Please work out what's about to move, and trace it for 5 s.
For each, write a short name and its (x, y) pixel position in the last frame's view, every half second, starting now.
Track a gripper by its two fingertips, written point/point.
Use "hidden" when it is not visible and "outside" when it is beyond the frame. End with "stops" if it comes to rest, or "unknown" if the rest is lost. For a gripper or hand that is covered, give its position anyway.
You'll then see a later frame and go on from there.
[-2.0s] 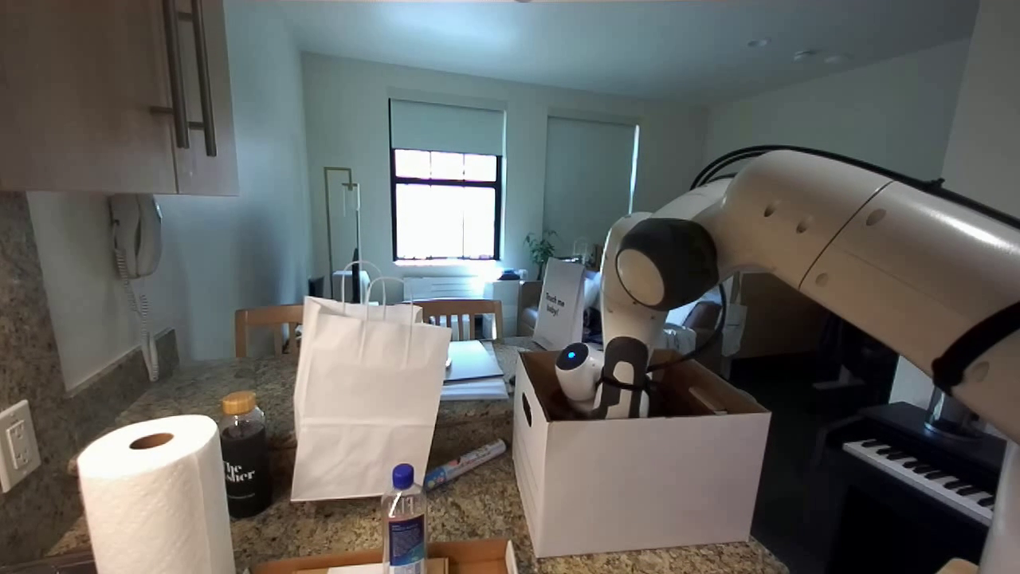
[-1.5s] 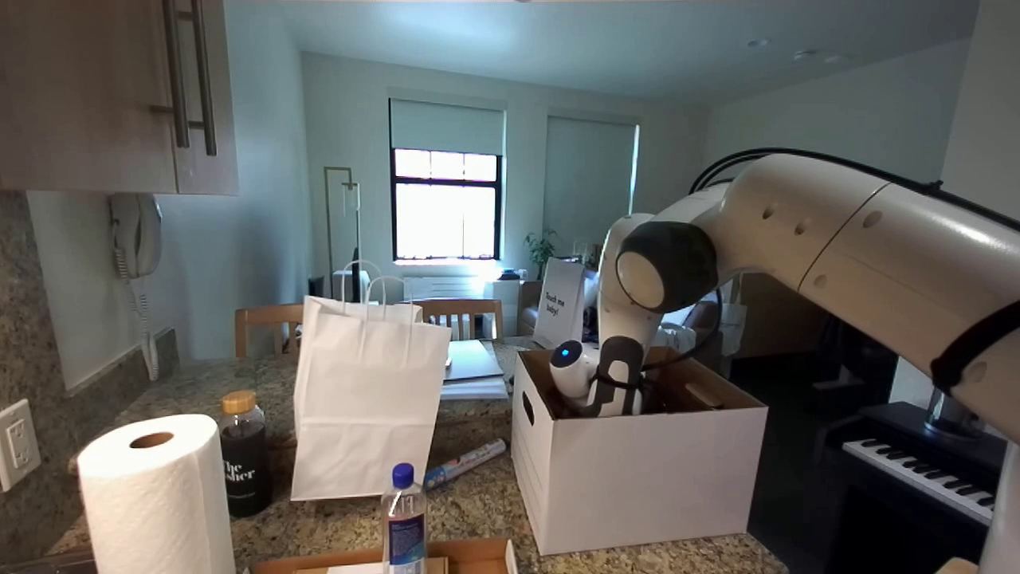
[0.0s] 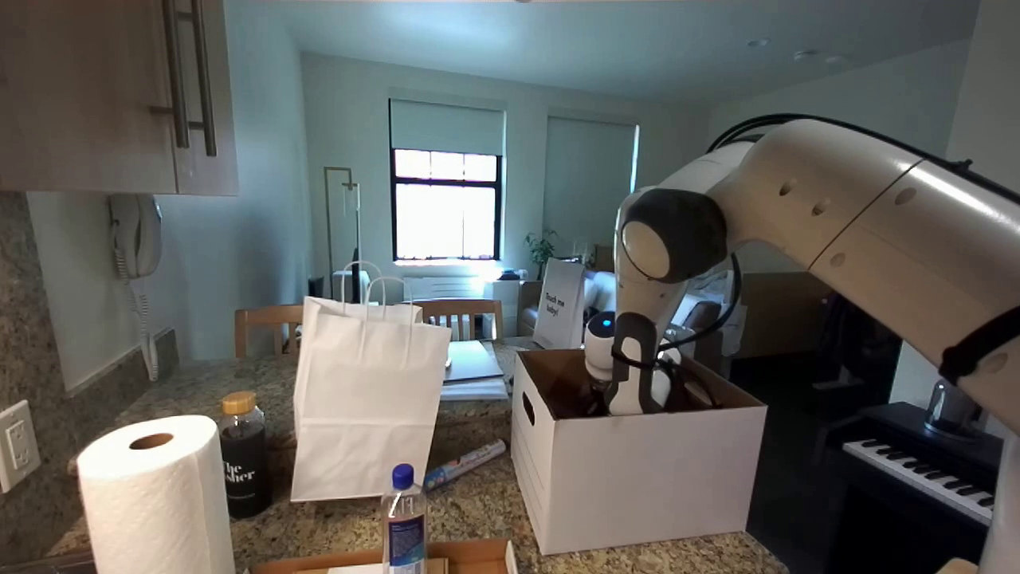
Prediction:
clear water bottle with blue cap: hidden (637, 419) (633, 395) (629, 369) (613, 344) (588, 320) (550, 327) (515, 352) (482, 413) (444, 496) (422, 508)
gripper: (614, 408)/(600, 423) (610, 392)/(594, 404) (614, 378)/(597, 391) (610, 357)/(595, 371) (611, 322)/(596, 336) (575, 301)/(558, 317) (529, 308)/(509, 325) (494, 332)/(472, 352) (465, 379)/(445, 397) (402, 480)/(379, 508) (402, 483)/(379, 510)

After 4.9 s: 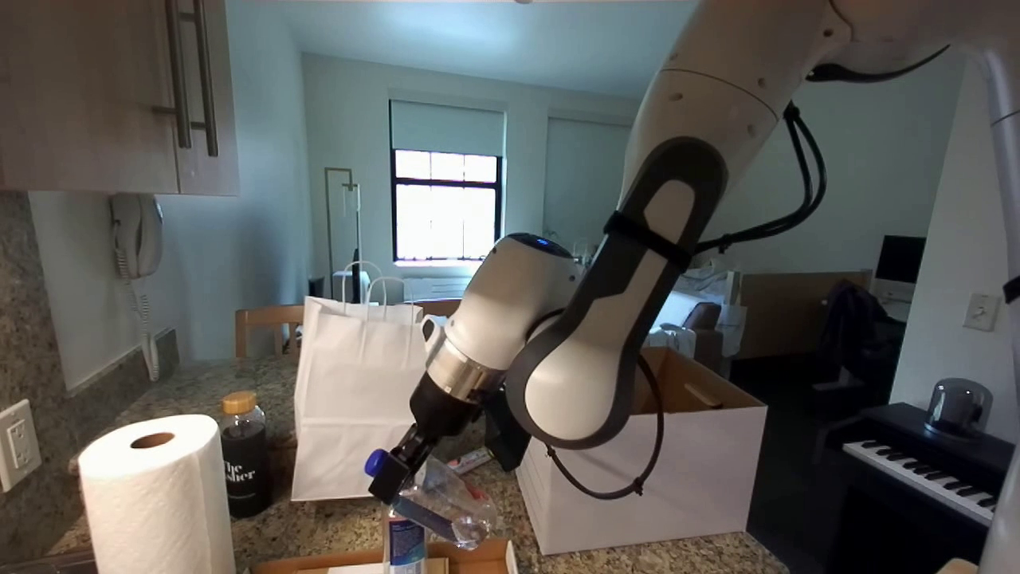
clear water bottle with blue cap: (437, 499) (383, 533) (329, 568) (298, 531) (270, 483) hidden hidden hidden hidden hidden hidden
clear water bottle with blue cap: (405, 533) (405, 533) (405, 533) (408, 528) (412, 524) hidden hidden hidden (451, 509) stops
gripper: (404, 475)/(381, 502) (369, 541)/(345, 572) (293, 549)/outside (233, 521)/(204, 555) (241, 441)/(213, 457) (251, 520)/(223, 539) (246, 572)/outside (278, 514)/(235, 541) (299, 467)/(260, 487) (333, 468)/(296, 499) (349, 387)/(312, 420)

